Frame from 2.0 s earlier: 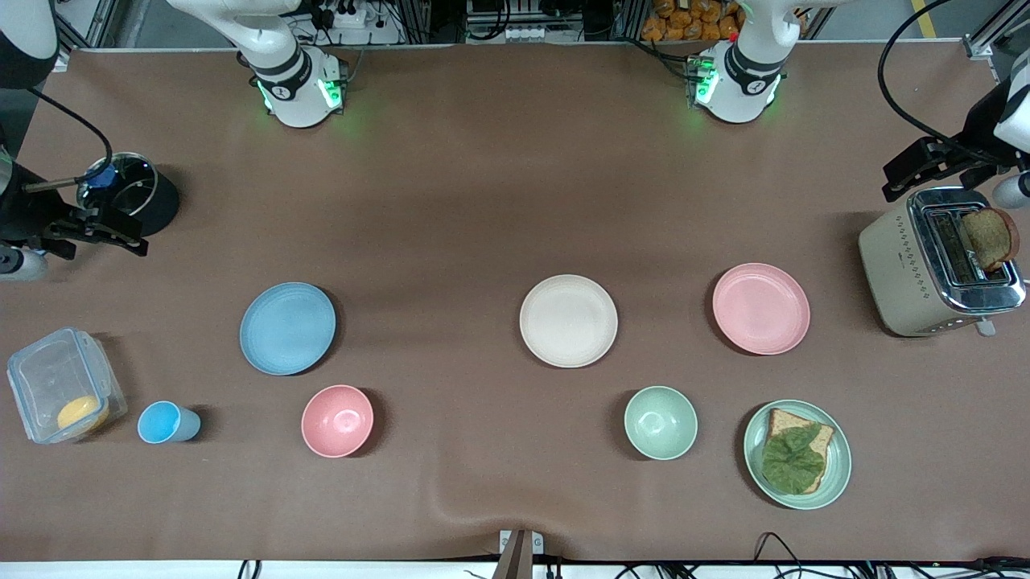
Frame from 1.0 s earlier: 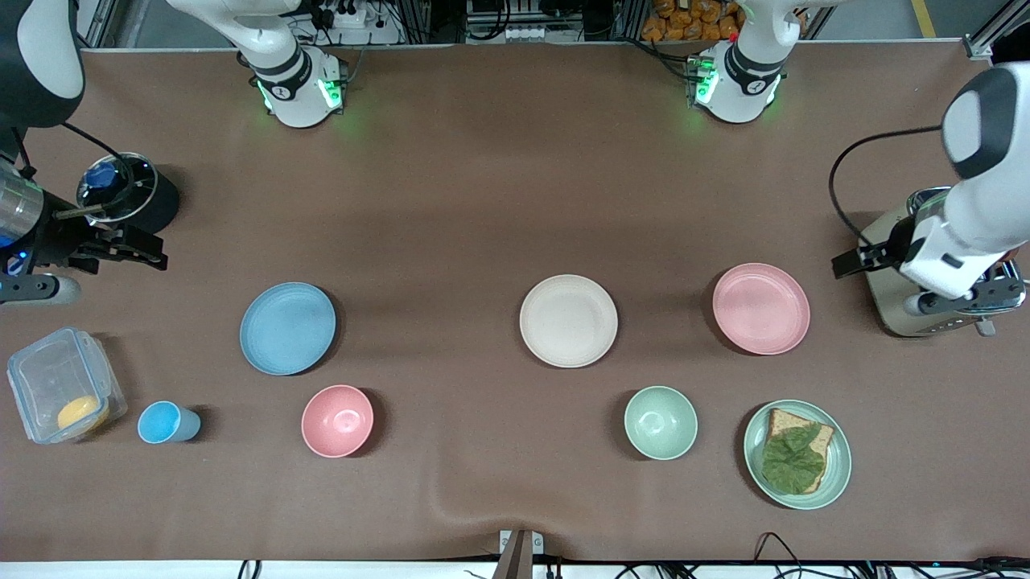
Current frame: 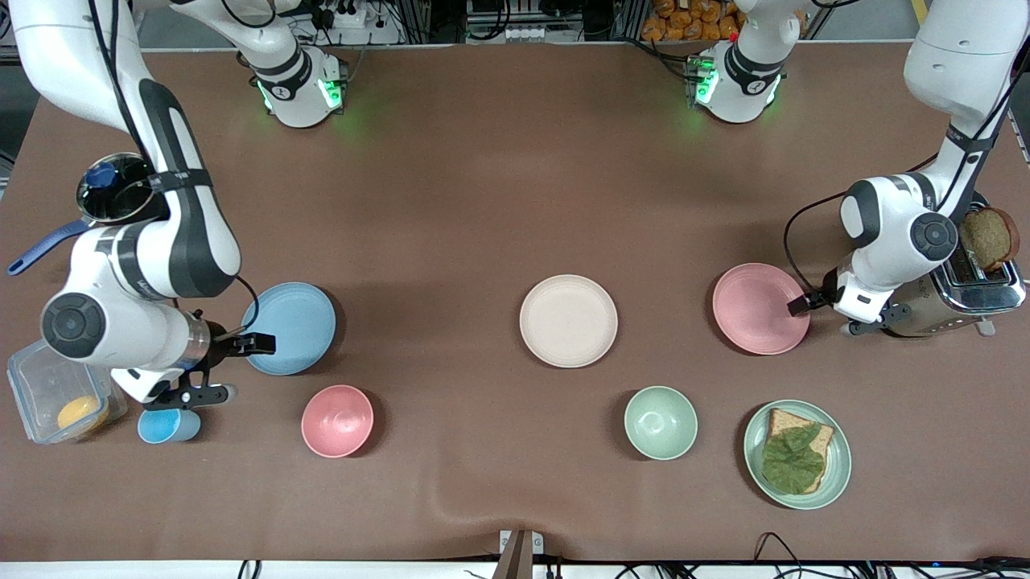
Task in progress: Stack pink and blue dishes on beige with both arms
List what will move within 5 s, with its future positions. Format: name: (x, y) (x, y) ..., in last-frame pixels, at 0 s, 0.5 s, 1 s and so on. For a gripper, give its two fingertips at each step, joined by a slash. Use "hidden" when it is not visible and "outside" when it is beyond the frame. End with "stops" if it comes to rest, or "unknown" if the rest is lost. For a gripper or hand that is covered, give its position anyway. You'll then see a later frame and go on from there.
blue plate: (288, 328) (288, 328) (289, 328) (295, 331) (306, 336) (324, 331) (337, 330) (344, 328) (343, 318) (374, 316) (417, 316)
pink plate: (761, 309) (763, 312) (765, 325) (713, 326) (652, 317) (602, 310) (585, 314) (578, 314) (569, 320) stops
robot's left gripper: (794, 313)/(829, 300) (799, 314)/(823, 305) (806, 315)/(810, 314) (753, 307)/(755, 307) (697, 297)/(699, 296) (643, 295)/(645, 294) (625, 299)/(627, 299) (619, 300)/(621, 299) (604, 305)/(611, 303) (597, 327)/(628, 316) (673, 338)/(710, 319)
robot's right gripper: (222, 354)/(270, 349) (221, 336)/(263, 335) (236, 330)/(271, 330) (248, 331)/(254, 330) (253, 350)/(254, 350) (269, 341)/(271, 341) (282, 340)/(284, 339) (291, 340)/(292, 339) (290, 330)/(292, 330) (288, 331)/(290, 330) (340, 330)/(342, 330)

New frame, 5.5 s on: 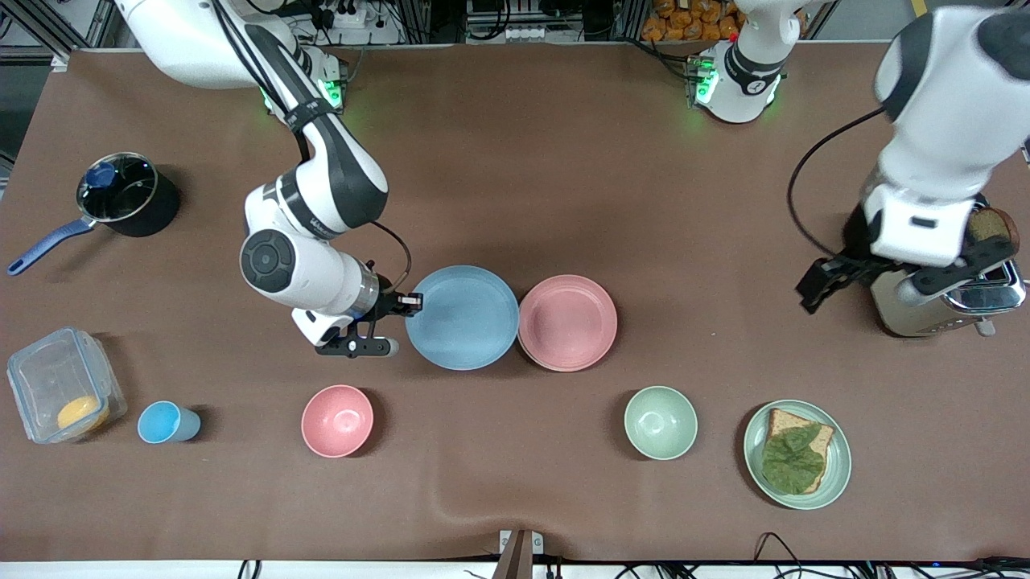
blue plate: (462, 317) (531, 308) (559, 309) (565, 315) stops
robot's left gripper: (808, 309)/(859, 285) (868, 278)/(932, 258) (911, 244)/(979, 227) (919, 236)/(987, 220) (911, 237)/(978, 222) (911, 242)/(974, 226) (897, 241)/(961, 229) (887, 242)/(952, 234) (867, 247)/(931, 242) (883, 222)/(949, 217) (875, 205)/(940, 199)
robot's right gripper: (408, 310)/(410, 310) (477, 301)/(478, 301) (511, 298)/(512, 298) (524, 298)/(526, 298) (509, 305)/(535, 305) (389, 326)/(435, 320) (254, 342)/(302, 330) (185, 301)/(243, 280) (85, 262)/(154, 247) (109, 265)/(172, 257) (108, 264)/(171, 256)

